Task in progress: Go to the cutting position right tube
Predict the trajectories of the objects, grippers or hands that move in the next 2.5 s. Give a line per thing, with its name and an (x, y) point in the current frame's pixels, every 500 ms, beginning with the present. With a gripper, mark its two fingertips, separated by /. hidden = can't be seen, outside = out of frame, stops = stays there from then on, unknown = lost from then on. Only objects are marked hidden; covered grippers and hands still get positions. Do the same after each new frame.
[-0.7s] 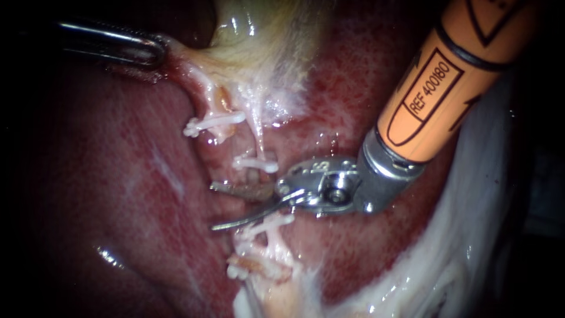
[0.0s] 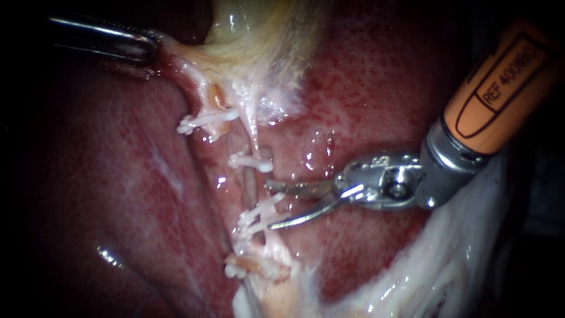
right gripper: (265, 185)/(269, 227) (281, 177)/(282, 211) (266, 180)/(252, 209) (262, 181)/(248, 209) (257, 178)/(248, 207) (236, 190)/(241, 217)

